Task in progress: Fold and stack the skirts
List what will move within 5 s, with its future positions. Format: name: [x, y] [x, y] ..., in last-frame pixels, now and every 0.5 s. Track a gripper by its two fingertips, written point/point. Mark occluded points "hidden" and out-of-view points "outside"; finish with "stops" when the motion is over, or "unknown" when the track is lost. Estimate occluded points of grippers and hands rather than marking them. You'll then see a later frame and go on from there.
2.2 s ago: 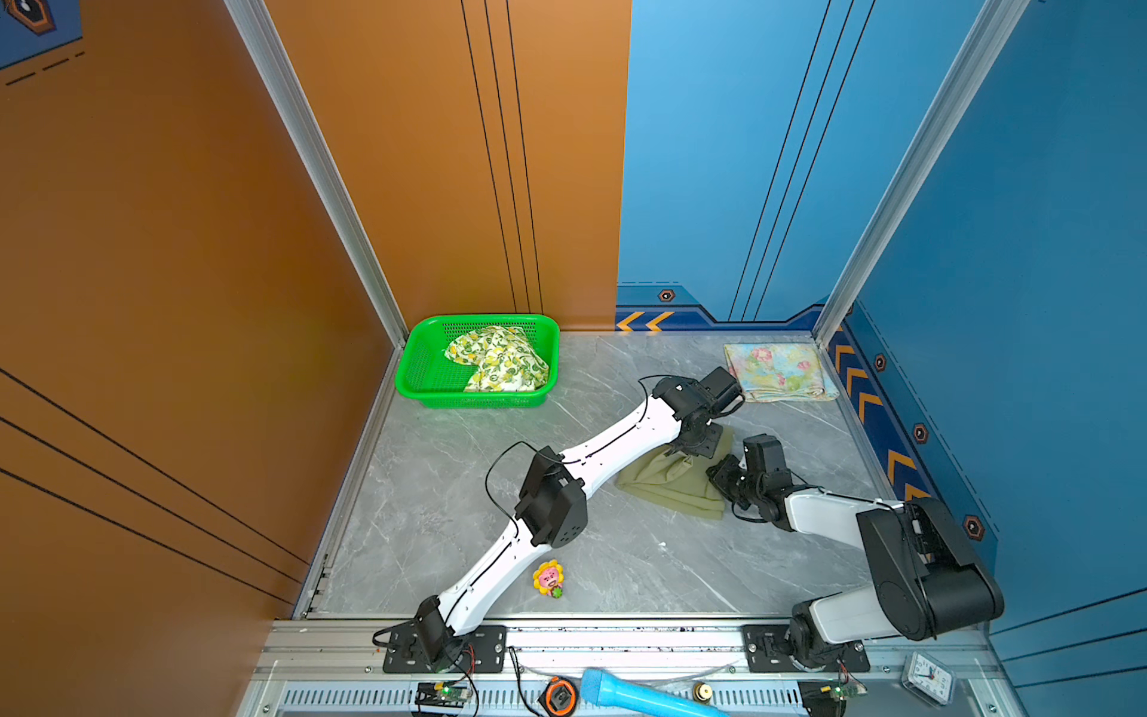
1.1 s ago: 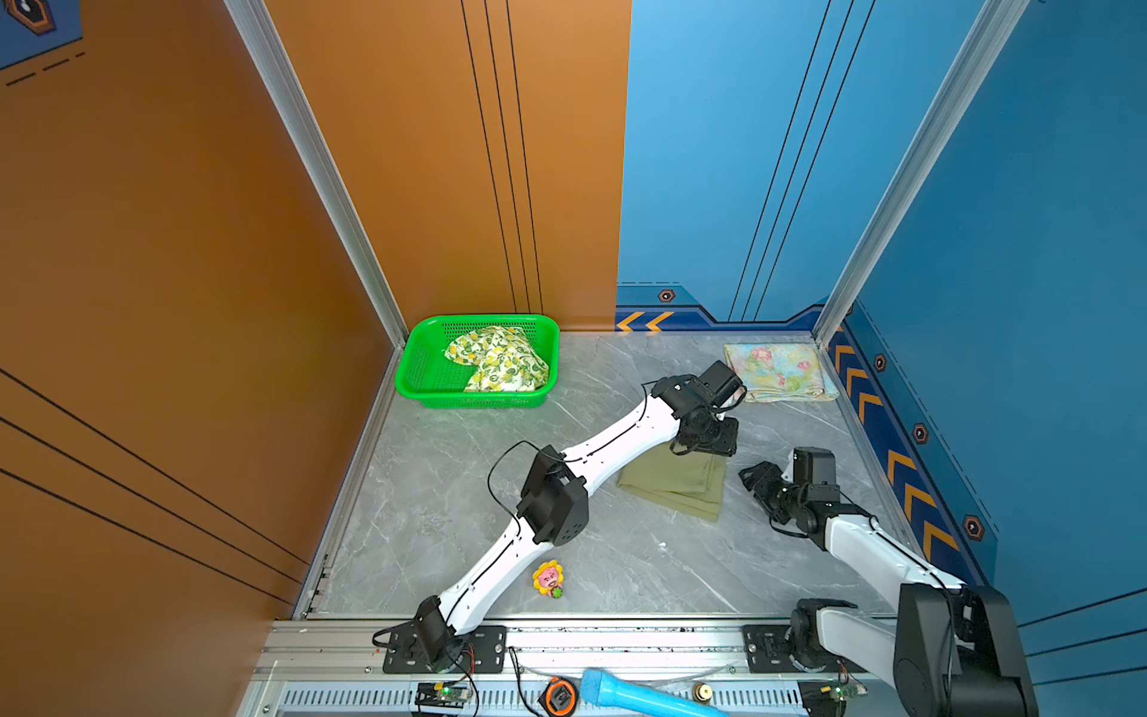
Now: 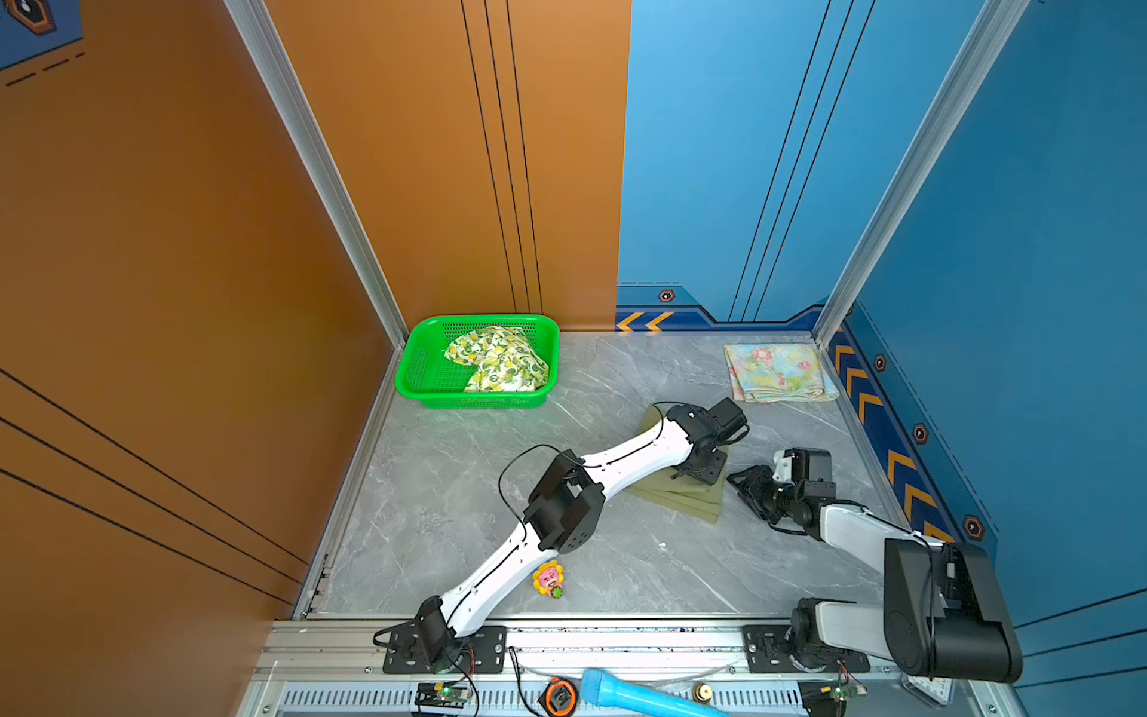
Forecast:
olive green skirt: [677, 466] [677, 466] [678, 466] [673, 467] [643, 462] [621, 458] [623, 457] [627, 456] stops
robot's left gripper: [691, 467]/[710, 476] [695, 471]/[715, 480] [697, 474]/[709, 479] [698, 474]/[699, 474] [647, 467]/[648, 467] [640, 466]/[656, 471] [645, 465]/[658, 469] [651, 464]/[653, 464] [652, 458]/[654, 458] [662, 453]/[664, 454] [666, 463]/[668, 463]
robot's right gripper: [728, 478]/[738, 492] [721, 477]/[729, 488] [720, 476]/[728, 486] [711, 477]/[717, 483] [686, 474]/[690, 479] [680, 472]/[687, 478] [668, 466]/[674, 472] stops

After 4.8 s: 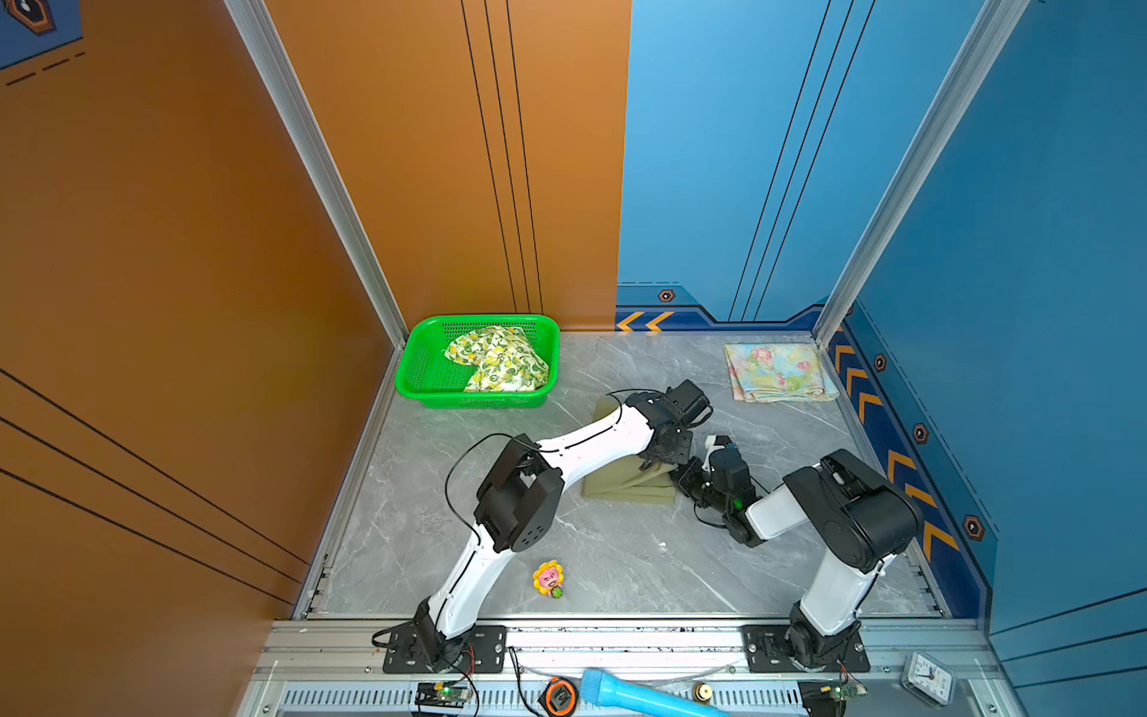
robot's right gripper: [667, 467]/[668, 467] [669, 464]/[672, 468] [683, 461]/[691, 471] [683, 463]/[691, 474] [680, 464]/[689, 474] [682, 486]/[693, 497] [681, 481]/[699, 502] [669, 469]/[683, 489] [665, 471]/[672, 482] [668, 477]/[669, 478] [671, 480]/[672, 481]

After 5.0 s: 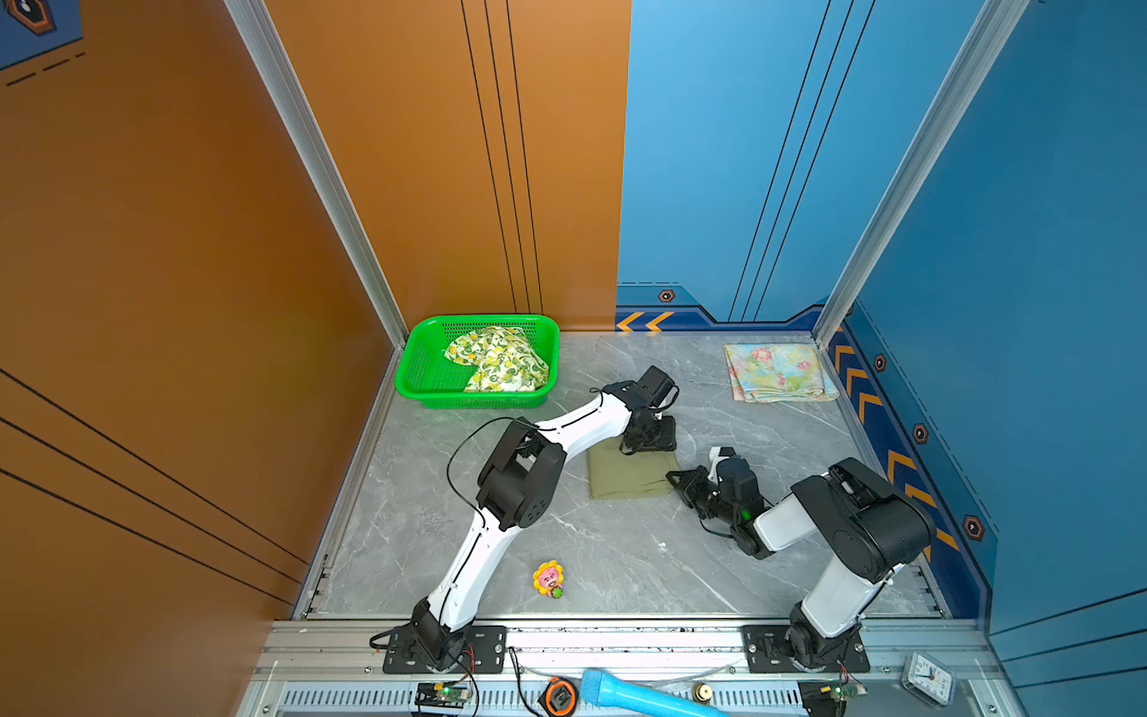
olive green skirt: [633, 452] [649, 459] [664, 468] [667, 470] [671, 471] [676, 473] [679, 473] [678, 474] [669, 477] stops
robot's left gripper: [656, 447]/[675, 446] [637, 425]/[655, 423] [630, 417]/[647, 414] [620, 419]/[636, 417] [636, 433]/[652, 431] [637, 433]/[653, 431] [653, 476]/[670, 476] [650, 481]/[668, 482] [649, 450]/[667, 451] [643, 458]/[661, 461] [645, 459]/[662, 462]
robot's right gripper: [671, 480]/[672, 481] [685, 485]/[686, 486] [708, 496]/[709, 497] [709, 497]/[711, 498] [712, 498]/[714, 499] [717, 501]/[718, 502] [718, 501]/[719, 502] [720, 504]/[721, 505] [699, 509]/[703, 512] [707, 491]/[734, 513] [689, 471]/[710, 490]

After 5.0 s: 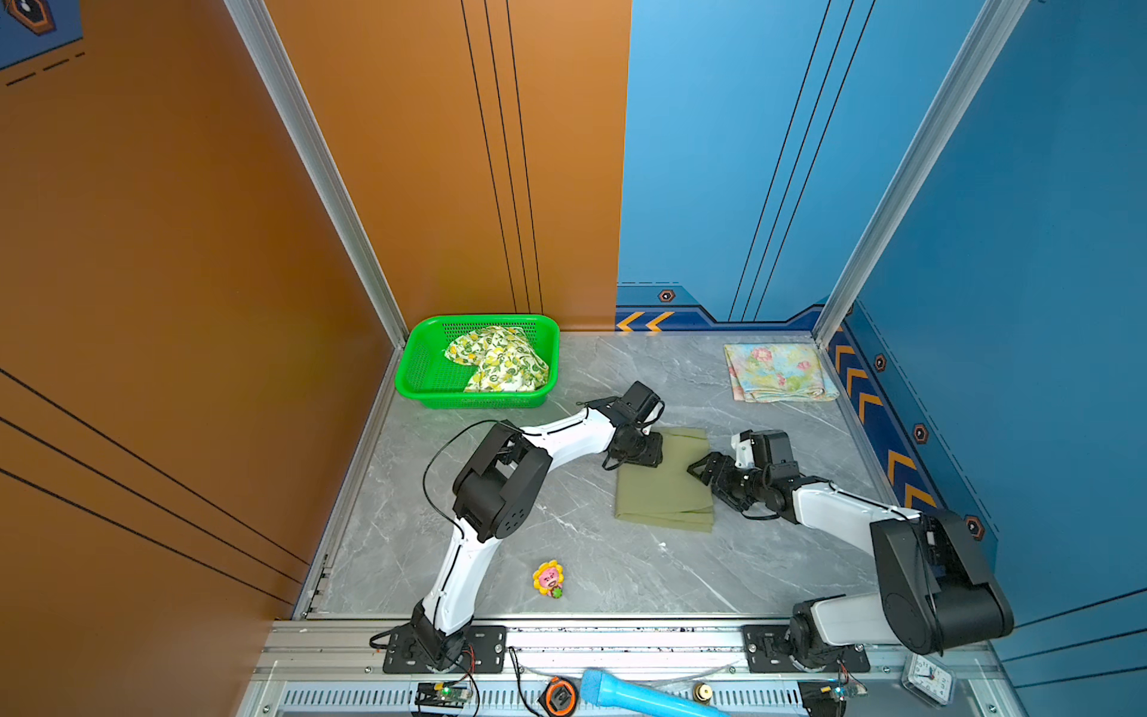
olive green skirt: [665, 479] [667, 477] [667, 480] [700, 429] [733, 377] [761, 341] [769, 363] [774, 369] stops
robot's left gripper: [645, 459]/[662, 462] [647, 457]/[665, 460] [647, 455]/[665, 458] [611, 387]/[650, 395] [603, 413]/[641, 428] [610, 425]/[646, 438] [610, 428]/[645, 439] [608, 425]/[643, 436] [556, 388]/[597, 395] [497, 366]/[539, 360] [512, 364]/[546, 351]
robot's right gripper: [689, 471]/[710, 490] [677, 469]/[687, 478] [686, 475]/[688, 477] [734, 401]/[736, 404] [792, 332]/[793, 335] [796, 308]/[798, 311] [786, 354]/[787, 357] [792, 350]/[806, 388] [746, 363]/[780, 392] [671, 398]/[715, 402] [640, 421]/[682, 419]

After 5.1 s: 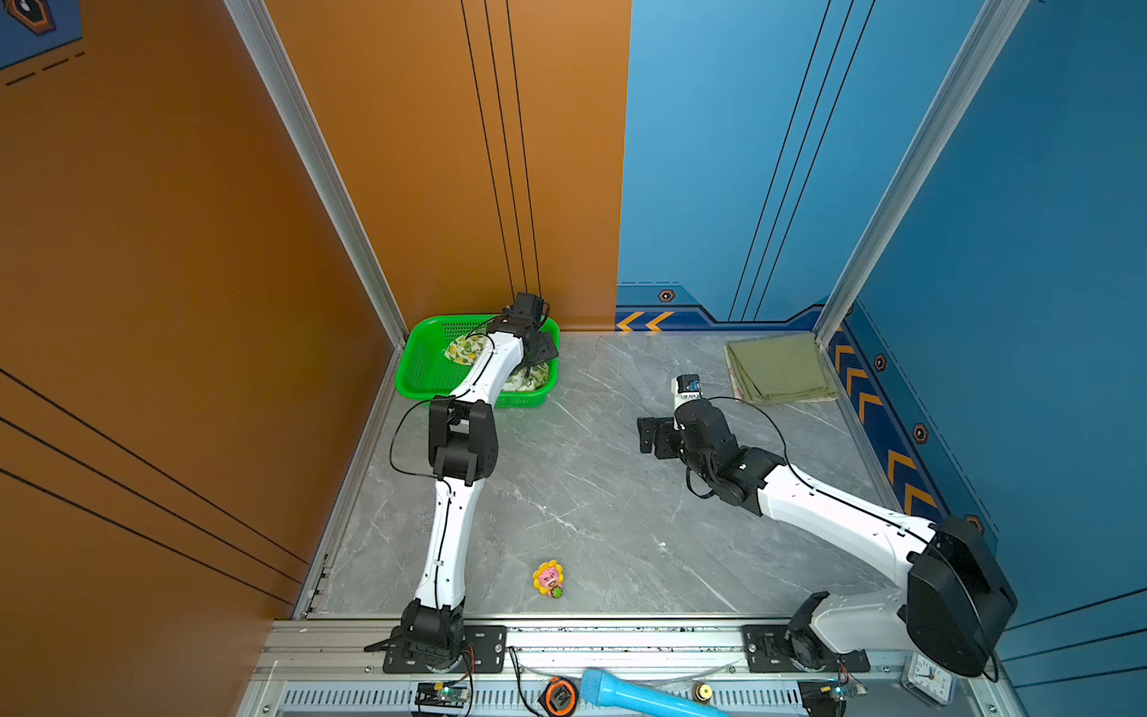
lemon print skirt: [500, 360] [499, 360] [514, 319] [611, 351] [642, 391] [636, 398] [638, 398] [648, 388] [655, 381] [658, 379] [679, 360]
robot's left gripper: [513, 366]/[546, 352] [528, 348]/[529, 347] [509, 245]/[510, 244] [635, 271]/[636, 270] [654, 316]/[655, 316] [663, 338]/[664, 337] [664, 337]/[665, 337] [652, 328]/[653, 328] [620, 311]/[621, 311] [616, 319]/[616, 319] [640, 296]/[641, 296]
robot's right gripper: [639, 421]/[682, 419] [640, 420]/[681, 419] [671, 397]/[713, 404] [742, 396]/[784, 413] [757, 409]/[799, 428] [709, 433]/[745, 440] [661, 441]/[692, 439] [678, 383]/[679, 383] [739, 363]/[740, 363] [752, 355]/[753, 355] [775, 314]/[776, 314]

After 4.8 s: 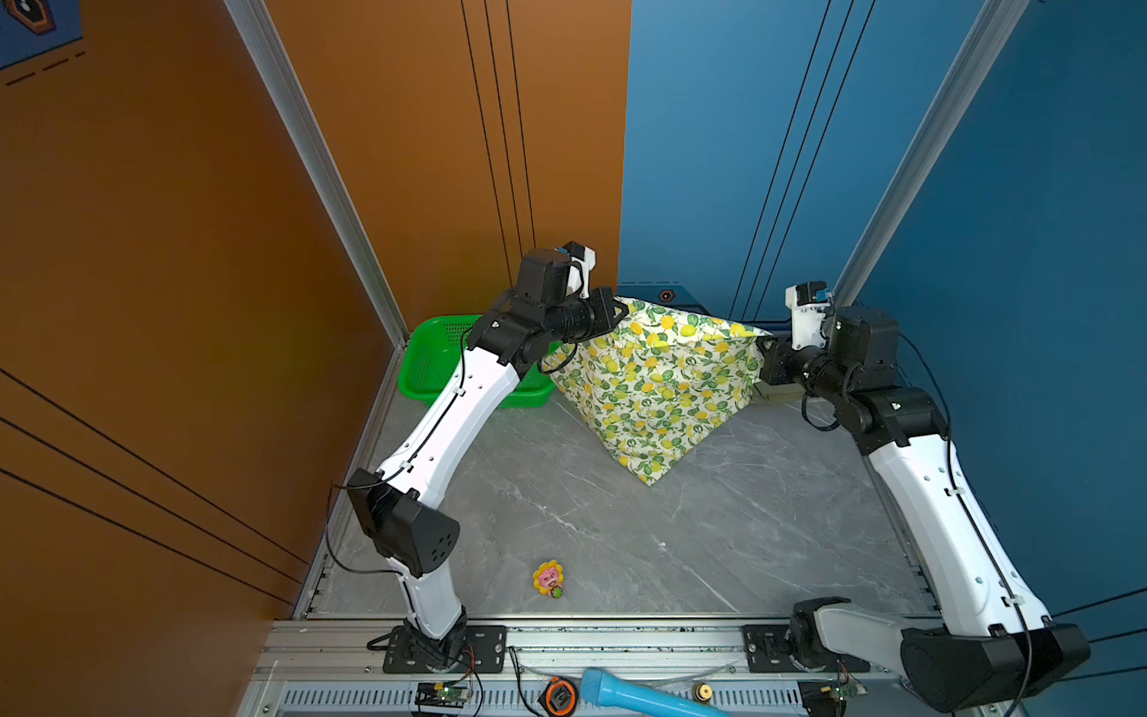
lemon print skirt: [660, 378] [685, 376] [672, 440] [661, 480] [661, 480] [661, 480] [660, 480] [649, 491] stops
robot's left gripper: [625, 309]/[626, 309] [651, 288]/[652, 288] [596, 435]/[622, 422] [583, 421]/[614, 411] [598, 463]/[631, 464] [585, 479]/[618, 481] [576, 483]/[608, 485] [561, 500]/[594, 501] [579, 443]/[614, 446] [579, 395]/[607, 397] [579, 385]/[604, 387]
robot's right gripper: [760, 340]/[760, 340] [776, 304]/[777, 304] [693, 488]/[734, 461] [705, 468]/[747, 467] [697, 467]/[732, 475] [705, 476]/[739, 485] [703, 478]/[737, 488] [689, 486]/[724, 493] [709, 442]/[743, 456] [720, 399]/[750, 415] [720, 400]/[746, 413]

